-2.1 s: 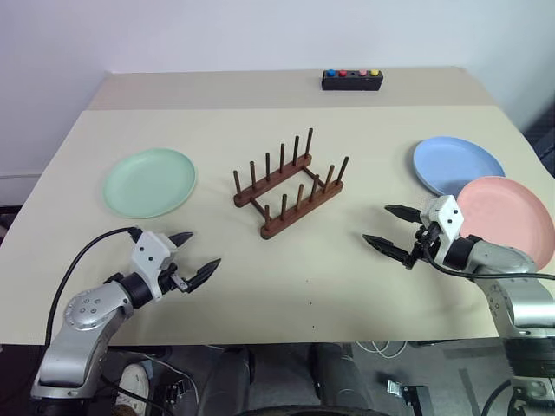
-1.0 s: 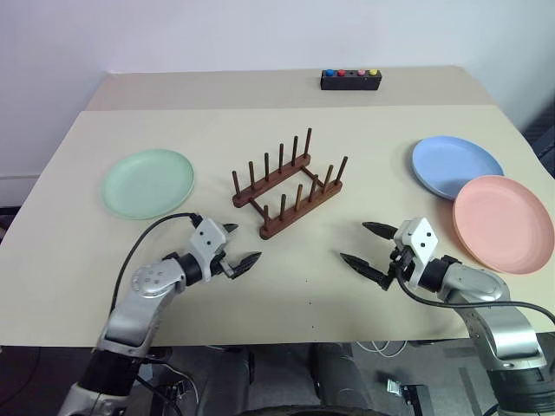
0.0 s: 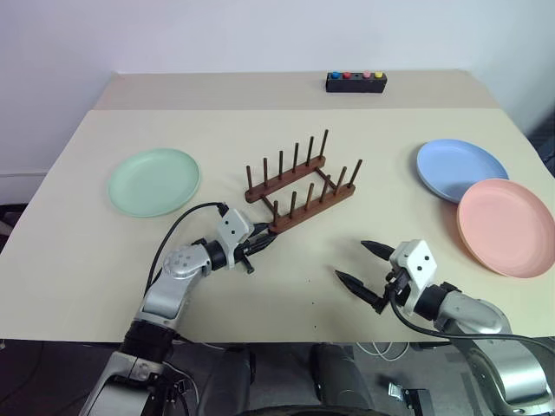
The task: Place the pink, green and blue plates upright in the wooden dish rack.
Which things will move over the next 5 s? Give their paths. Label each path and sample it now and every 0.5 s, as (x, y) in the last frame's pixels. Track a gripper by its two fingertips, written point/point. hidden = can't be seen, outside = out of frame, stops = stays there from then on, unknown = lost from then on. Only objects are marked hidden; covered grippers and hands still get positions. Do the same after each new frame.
wooden dish rack: (301, 185) (334, 197) (352, 205) (349, 205) (348, 205) (346, 198) (342, 179) stops
left gripper: (271, 224)/(278, 233) (290, 225)/(295, 237) (301, 225)/(304, 241) (293, 225)/(297, 247) (285, 243)/(288, 246) (305, 233)/(308, 236) (300, 209)/(303, 212) (297, 207)/(300, 210) (296, 211)/(299, 214) (306, 236)/(308, 239) (322, 254)/(323, 257)
right gripper: (360, 242)/(335, 270) (379, 250)/(351, 276) (390, 255)/(360, 281) (392, 251)/(367, 273) (405, 249)/(401, 252) (395, 227)/(392, 230) (388, 208)/(384, 211) (406, 218)/(403, 220) (434, 227)/(424, 232) (480, 235)/(451, 250) (469, 249)/(465, 252)

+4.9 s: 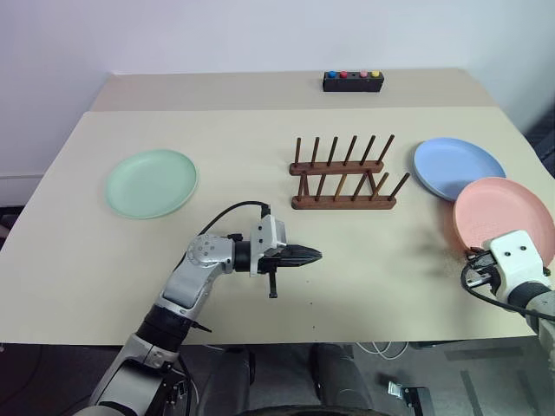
pink plate: (505, 225) (511, 235) (507, 238) (472, 196) (427, 144) (382, 92) (390, 107) (396, 123) (401, 140) (400, 142) (399, 144)
left gripper: (321, 253)/(323, 256) (324, 255)/(325, 258) (326, 256)/(328, 259) (323, 253)/(325, 257) (321, 251)/(322, 254) (318, 250)/(320, 252) (315, 249)/(317, 251) (314, 247)/(315, 251) (312, 246)/(314, 250) (270, 212)/(282, 221) (216, 170)/(243, 186)
right gripper: (470, 247)/(466, 251) (476, 247)/(457, 256) (485, 244)/(448, 262) (455, 210)/(427, 222) (420, 165)/(402, 175) (385, 120)/(377, 128) (397, 117)/(389, 121) (407, 118)/(399, 120) (418, 119)/(409, 119) (391, 135)/(374, 157) (344, 159)/(328, 207)

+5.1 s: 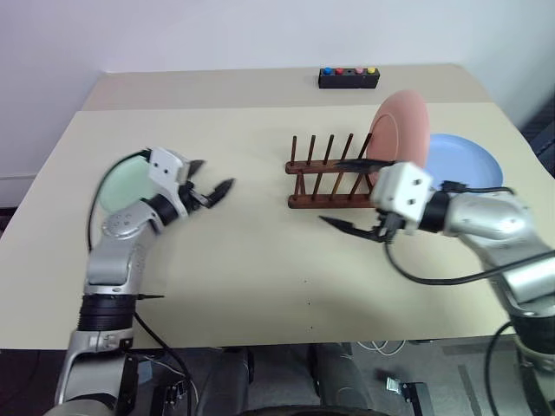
green plate: (150, 183) (149, 183) (147, 182) (178, 133) (262, 73) (285, 73) (301, 77) (312, 65) (328, 50) (353, 110) (358, 115)
left gripper: (206, 161)/(235, 179) (93, 158)/(126, 162) (102, 176)/(109, 179) (127, 122)/(133, 124) (205, 48)/(210, 47) (220, 41)/(240, 42) (228, 41)/(267, 44) (195, 47)/(255, 53) (187, 131)/(226, 147) (264, 209)/(286, 239) (273, 213)/(295, 245)
right gripper: (335, 164)/(318, 217) (303, 180)/(293, 228) (309, 183)/(297, 230) (312, 168)/(295, 217) (311, 104)/(293, 157) (306, 122)/(297, 157) (305, 137)/(303, 152) (311, 126)/(307, 133) (330, 100)/(315, 107) (356, 141)/(346, 144) (361, 144)/(351, 146)

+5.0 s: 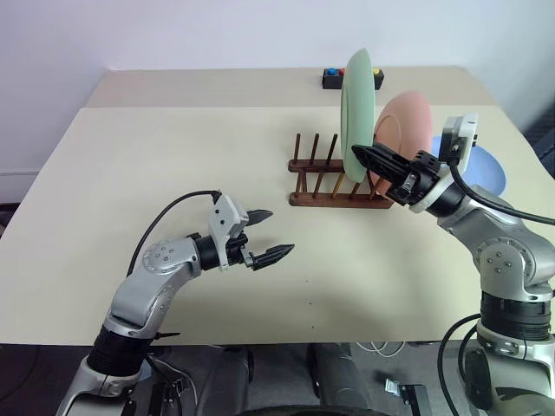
pink plate: (401, 146) (401, 146) (406, 146) (412, 147) (405, 146) (405, 146) (396, 145) stops
green plate: (358, 115) (367, 110) (363, 117) (362, 120) (358, 144) (360, 144) (353, 143) stops
blue plate: (459, 169) (459, 169) (459, 169) (459, 169) (459, 169) (459, 169) (459, 169) (453, 166) (465, 160) (488, 21) (341, 18)
left gripper: (273, 213)/(295, 245) (274, 213)/(296, 245) (275, 212)/(297, 244) (275, 212)/(297, 244) (276, 211)/(297, 244) (276, 211)/(297, 244) (281, 211)/(301, 244) (283, 214)/(302, 248) (279, 212)/(299, 246) (278, 209)/(297, 243) (264, 204)/(285, 236)
right gripper: (361, 144)/(351, 146) (374, 134)/(363, 137) (373, 134)/(363, 137) (373, 134)/(362, 137) (380, 128)/(360, 141) (408, 88)/(378, 124) (488, 184)/(461, 212) (446, 191)/(436, 205) (447, 192)/(443, 198) (463, 68)/(453, 74) (347, 50)/(328, 58)

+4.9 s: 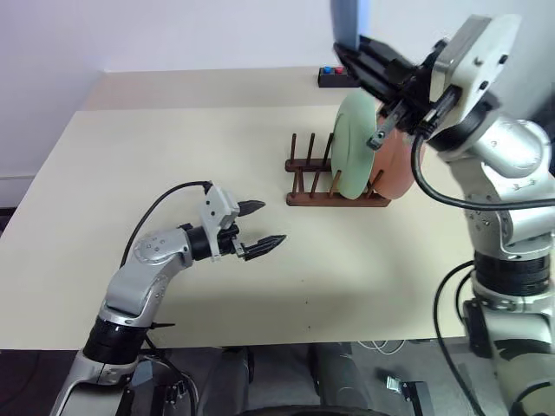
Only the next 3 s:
blue plate: (349, 2) (309, 82) (307, 108) (306, 133) (307, 143) (310, 143) (313, 144)
left gripper: (266, 204)/(287, 236) (253, 205)/(275, 235) (254, 204)/(276, 234) (254, 203)/(276, 233) (249, 203)/(272, 233) (236, 207)/(260, 234) (224, 210)/(248, 235)
right gripper: (355, 36)/(334, 45) (314, 104)/(303, 107) (316, 112)/(301, 119) (318, 119)/(300, 130) (337, 132)/(317, 148) (384, 173)/(363, 189) (430, 213)/(409, 229)

